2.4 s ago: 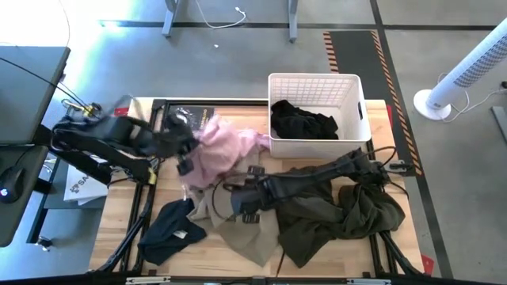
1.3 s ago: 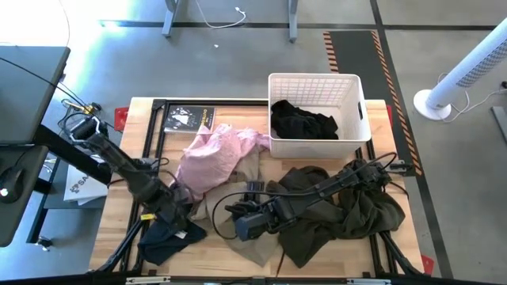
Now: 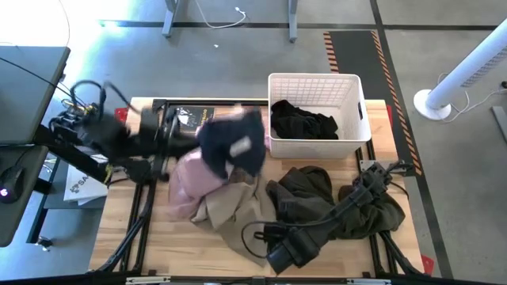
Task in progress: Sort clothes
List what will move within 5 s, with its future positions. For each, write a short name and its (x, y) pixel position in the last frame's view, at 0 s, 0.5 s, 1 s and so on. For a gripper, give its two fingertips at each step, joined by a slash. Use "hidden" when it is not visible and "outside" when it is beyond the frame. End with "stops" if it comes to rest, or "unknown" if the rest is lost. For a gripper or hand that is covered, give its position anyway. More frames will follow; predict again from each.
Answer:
navy blue garment: (232, 144) (278, 114) (299, 105) (297, 109) (294, 112) stops
beige garment: (239, 209) (239, 209) (239, 209) (239, 209) (239, 209) (239, 209) (239, 209) (239, 209) (242, 215) (236, 211) (243, 174)
robot's left gripper: (205, 139)/(205, 139) (277, 85)/(277, 85) (297, 72)/(298, 73) (278, 62)/(280, 66) (223, 129)/(224, 134) (221, 175)/(222, 178) (214, 169)/(216, 172) stops
robot's right gripper: (277, 222)/(277, 215) (279, 222)/(279, 215) (277, 220)/(278, 213) (279, 219)/(280, 212) (289, 215)/(292, 207) (294, 209)/(296, 201) (242, 207)/(241, 200) (241, 193)/(240, 178) (251, 208)/(250, 196) (245, 225)/(244, 223) (288, 109)/(290, 106)

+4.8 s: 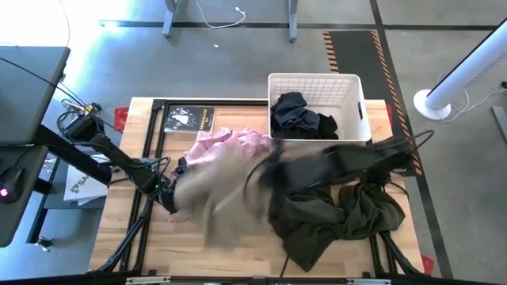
beige garment: (223, 194) (273, 143) (309, 116) (316, 118) stops
pink garment: (215, 168) (217, 169) (218, 170) (218, 170) (218, 170) (218, 170) (218, 170) (218, 177) (220, 199) stops
robot's left gripper: (214, 170)/(216, 173) (214, 170)/(216, 174) (214, 170)/(216, 173) (214, 170)/(216, 173) (214, 170)/(216, 173) (214, 171)/(216, 175) (214, 172)/(216, 175) (215, 171)/(217, 173) (227, 207)/(227, 207) (232, 205)/(232, 207) (218, 179)/(219, 182)
robot's right gripper: (245, 176)/(245, 173) (330, 78)/(333, 76) (319, 114)/(321, 113) (330, 127)/(333, 124) (316, 104)/(323, 98) (280, 152)/(282, 142) (290, 211)/(291, 201) (261, 207)/(261, 194) (259, 207)/(260, 194) (238, 206)/(239, 189) (233, 199)/(234, 184)

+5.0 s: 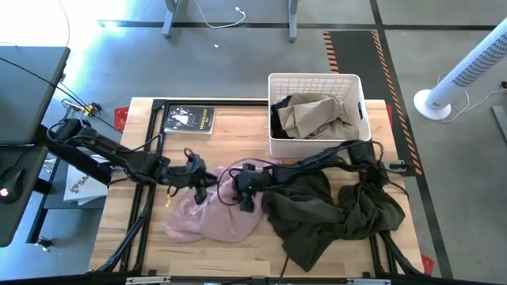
beige garment: (316, 118) (316, 118) (316, 118) (316, 119) (317, 120) (317, 122) (320, 126) (324, 130) (324, 130) (322, 130) (316, 127)
pink garment: (221, 203) (218, 206) (232, 173) (257, 152) (283, 136) (309, 120) (319, 120) (323, 123) (323, 123) (317, 124) (309, 120)
robot's left gripper: (218, 179)/(219, 182) (211, 168)/(213, 171) (201, 161)/(204, 164) stops
robot's right gripper: (233, 199)/(234, 184) (235, 201)/(235, 199) (240, 174)/(241, 172) (331, 79)/(333, 78) (321, 100)/(323, 99) (304, 104)/(305, 103) (302, 116)/(304, 113) (312, 98)/(320, 91) (342, 114)/(352, 110) (309, 125)/(313, 121) (303, 119)/(307, 115)

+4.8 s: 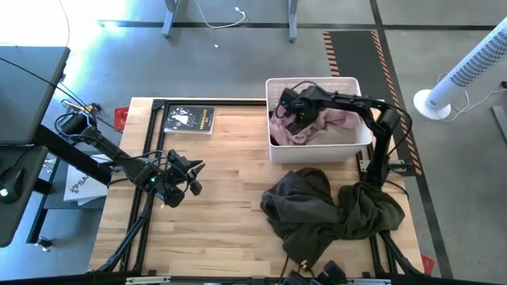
robot's right gripper: (303, 126)/(307, 123) (308, 102)/(313, 98) (333, 114)/(339, 111) (326, 116)/(331, 113) (306, 100)/(312, 97) (298, 116)/(303, 113) (290, 120)/(293, 114) (306, 217)/(300, 209) (283, 232)/(282, 221) (304, 227)/(305, 212) (319, 220)/(322, 205)

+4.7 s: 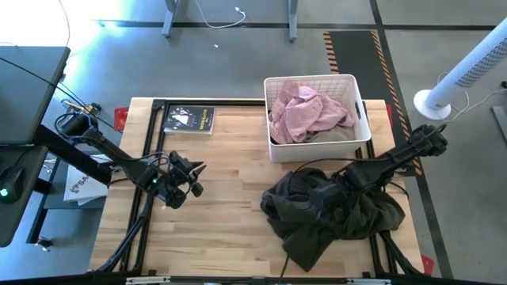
dark olive garment: (329, 214) (322, 211) (314, 207) (306, 164) (296, 110) (287, 57) (305, 63) (309, 104) (311, 111) (308, 110) (307, 110)
robot's right gripper: (319, 216)/(324, 201) (314, 220)/(317, 207) (298, 210)/(302, 202) (262, 203)/(262, 201) (237, 149)/(237, 146) (299, 20)/(302, 18) (311, 16)/(315, 14) (311, 105)/(312, 103) (321, 118)/(322, 116) (318, 117)/(323, 112) (298, 78)/(306, 73)

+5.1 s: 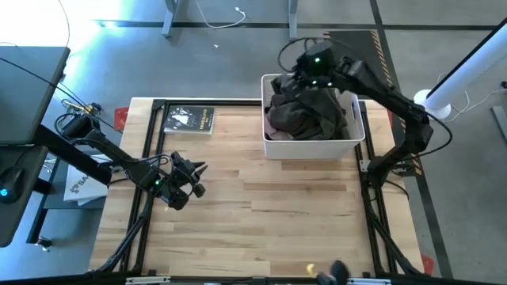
dark olive garment: (307, 110) (312, 114) (315, 116) (316, 116) stops
robot's left gripper: (205, 163)/(208, 166) (205, 163)/(207, 166) (205, 163)/(207, 166) (205, 163)/(207, 166) (205, 163)/(207, 166) (205, 160)/(207, 163) (186, 137)/(188, 141) (174, 132)/(176, 134) (193, 147)/(193, 147) (199, 143)/(199, 144) (191, 142)/(191, 142)
robot's right gripper: (289, 78)/(296, 73) (293, 120)/(299, 116) (287, 103)/(292, 98) (310, 125)/(317, 121) (308, 117)/(315, 114) (318, 115)/(324, 109) (331, 184)/(325, 174) (337, 182)/(331, 173) (330, 182)/(325, 174) (330, 184)/(325, 176) (322, 181)/(320, 174)

